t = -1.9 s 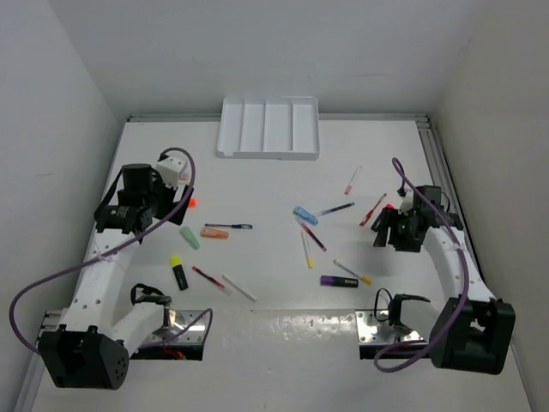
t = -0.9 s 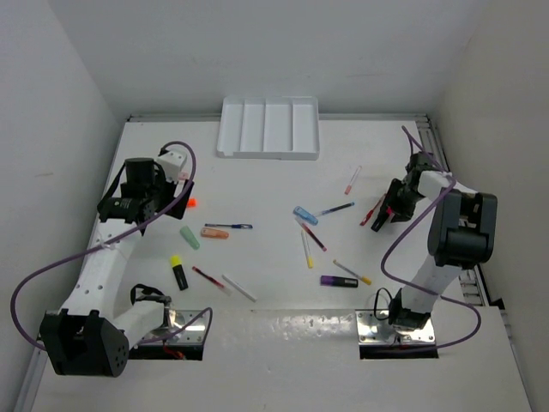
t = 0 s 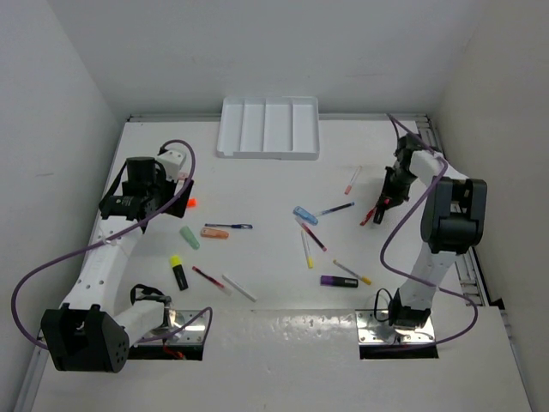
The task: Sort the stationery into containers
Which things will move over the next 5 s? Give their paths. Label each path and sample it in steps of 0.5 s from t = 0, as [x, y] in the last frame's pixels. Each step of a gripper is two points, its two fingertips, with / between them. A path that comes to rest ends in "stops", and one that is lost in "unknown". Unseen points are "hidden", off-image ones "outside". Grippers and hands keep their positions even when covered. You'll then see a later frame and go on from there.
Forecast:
black highlighter with pink cap: [381, 211] [331, 123] [310, 127] [299, 138] stops
black highlighter with purple cap: [339, 281] [339, 281] [339, 281] [339, 281] [339, 281] [339, 281] [339, 281] [339, 282] [339, 280] [311, 194] [311, 174]
left gripper: [181, 217]/[160, 210] [186, 206]/[164, 199] [186, 205]/[165, 199] [186, 204]/[165, 198] [181, 204]/[159, 197] [177, 212]/[157, 204] [176, 215]/[155, 206] stops
right gripper: [377, 204]/[386, 208] [326, 120]/[335, 123] [307, 122]/[315, 124] [299, 131]/[311, 134] [334, 164]/[345, 166] [341, 276]/[354, 275] [333, 282]/[346, 290] [333, 284]/[346, 292] [333, 282]/[346, 289] [311, 199]/[320, 208] [309, 177]/[318, 182]

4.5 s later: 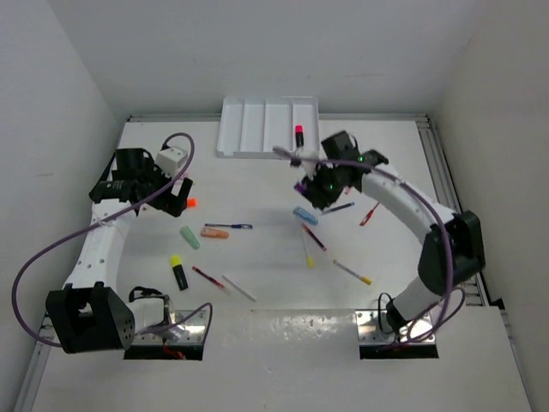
black highlighter with purple cap: [311, 194] [311, 174] [311, 154] [311, 140] stops
black highlighter with orange cap: [179, 204] [179, 204] [179, 204] [179, 204] [179, 204] [179, 204] [179, 204] [179, 204] [181, 174] [183, 130] [195, 130]
left gripper: [176, 217]/[157, 209] [174, 217]/[156, 208] [173, 218]/[154, 208] [169, 221]/[153, 210] [165, 231]/[153, 218] [164, 218]/[157, 205] [167, 213]/[161, 201] [168, 210]/[165, 202] [176, 179]/[171, 172] [186, 134]/[177, 130] [197, 128]/[190, 128]
right gripper: [311, 199]/[320, 208] [309, 177]/[318, 183] [307, 154]/[316, 157] [305, 142]/[319, 143] [312, 165]/[333, 164] [316, 191]/[337, 191] [316, 198]/[335, 200] [317, 198]/[336, 199] [313, 189]/[332, 192] [303, 175]/[323, 182] [270, 167]/[287, 177]

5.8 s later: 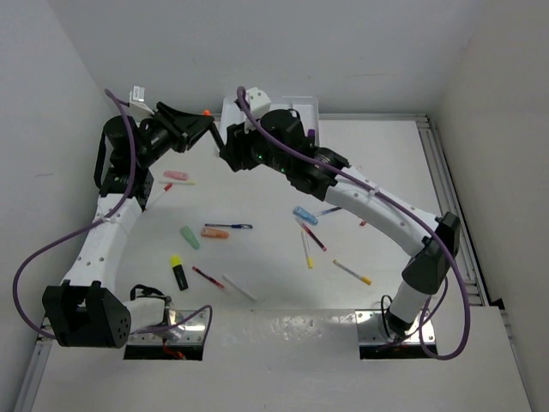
black highlighter with orange cap: [214, 131] [215, 134] [218, 135] [233, 131] [264, 124] [297, 117] [302, 117] [303, 122] [304, 127] stops
left gripper: [214, 118]/[211, 125] [214, 121]/[211, 128] [215, 121]/[211, 130] [206, 115]/[197, 134] [195, 135]/[182, 148] [184, 157]/[167, 162] [186, 166]/[168, 170] [182, 194]/[164, 198] [176, 233]/[159, 236] [174, 276]/[164, 267] [175, 275]/[171, 263]
right gripper: [220, 154]/[233, 170] [222, 152]/[235, 167] [221, 154]/[232, 167] [238, 148]/[247, 146] [267, 138]/[275, 136] [297, 128]/[304, 126] [300, 125]/[308, 124] [301, 125]/[312, 127] [303, 127]/[318, 135] [311, 191]/[327, 194] [309, 195]/[326, 197]

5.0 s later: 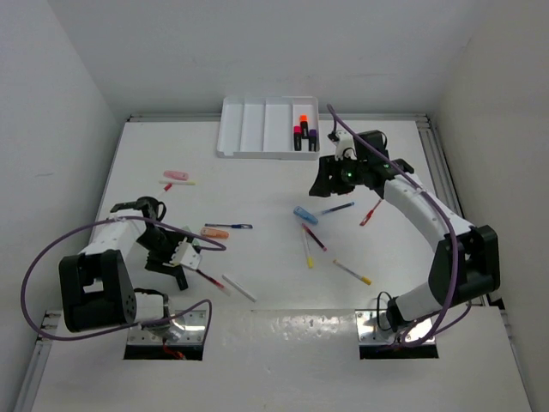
black highlighter with yellow cap: [178, 272] hidden hidden hidden [224, 173] [238, 172] [263, 151] [292, 126] [300, 114] [298, 115] [297, 121]
left gripper: [175, 275]/[171, 263] [176, 274]/[176, 264] [179, 250]/[182, 242] [190, 193]/[192, 185] [223, 177]/[223, 169] [235, 176]/[235, 167] [227, 173]/[218, 176] [215, 168]/[196, 185] [206, 170]/[191, 183] [198, 176]/[182, 184] [187, 200]/[169, 200]
right gripper: [309, 195]/[326, 197] [306, 199]/[324, 199] [298, 189]/[317, 189] [279, 161]/[295, 164] [246, 169]/[255, 173] [243, 169]/[249, 176] [267, 153]/[272, 155] [293, 132]/[299, 127] [299, 121]/[307, 119] [295, 120]/[305, 118] [299, 122]/[312, 128]

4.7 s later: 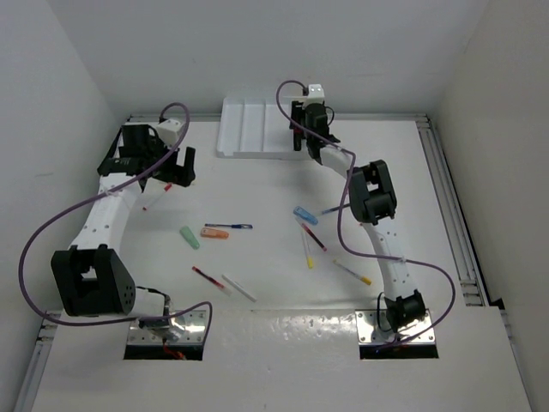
green correction tape: [190, 238] [190, 238] [190, 238] [188, 240] [183, 247] [182, 249] [182, 249] [187, 247] [197, 243] [208, 212] [220, 165]
left gripper: [194, 179]/[176, 184] [183, 213]/[165, 211] [187, 220]/[168, 218] [191, 228]/[171, 227] [191, 238]/[173, 239] [192, 237]/[173, 239] [192, 237]/[174, 239] [197, 235]/[180, 237] [203, 230]/[193, 232] [211, 199]/[203, 202] [218, 151]/[212, 157]
right gripper: [291, 125]/[305, 123] [305, 120]/[316, 132] [323, 173]/[337, 180] [336, 213]/[352, 216] [334, 214]/[351, 214] [333, 209]/[350, 210] [332, 209]/[349, 210] [328, 207]/[345, 208] [318, 201]/[335, 203] [288, 192]/[306, 195] [246, 179]/[266, 186]

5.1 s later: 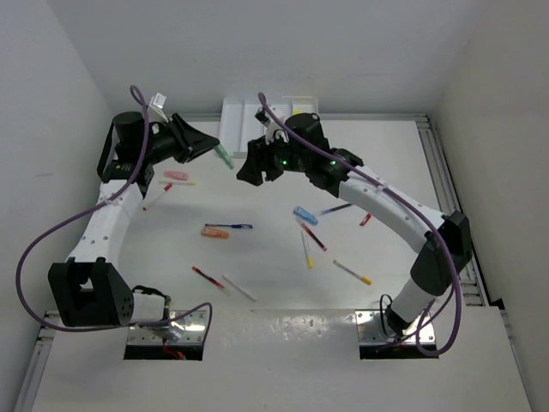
green correction tape: [223, 154] [225, 154] [227, 156] [235, 149] [272, 120] [278, 114] [273, 121] stops
orange correction tape: [214, 233] [214, 233] [214, 233] [214, 233] [214, 233] [214, 233] [214, 233] [214, 233] [215, 232] [215, 230] [218, 221]
left gripper: [220, 141]/[214, 148] [222, 142]/[217, 149] [223, 146]/[219, 153] [219, 142]/[211, 162] [206, 151]/[190, 164] [206, 170]/[186, 178] [207, 194]/[188, 197] [210, 225]/[192, 229] [211, 237]/[199, 235] [210, 239]/[207, 227] [211, 228]/[209, 218]
right gripper: [237, 177]/[257, 185] [229, 173]/[249, 182] [231, 166]/[243, 171] [239, 157]/[247, 156] [274, 130]/[281, 127] [278, 123]/[285, 121] [272, 128]/[284, 130] [299, 111]/[312, 124] [316, 132]/[331, 146] [324, 173]/[342, 180] [308, 186]/[328, 191]

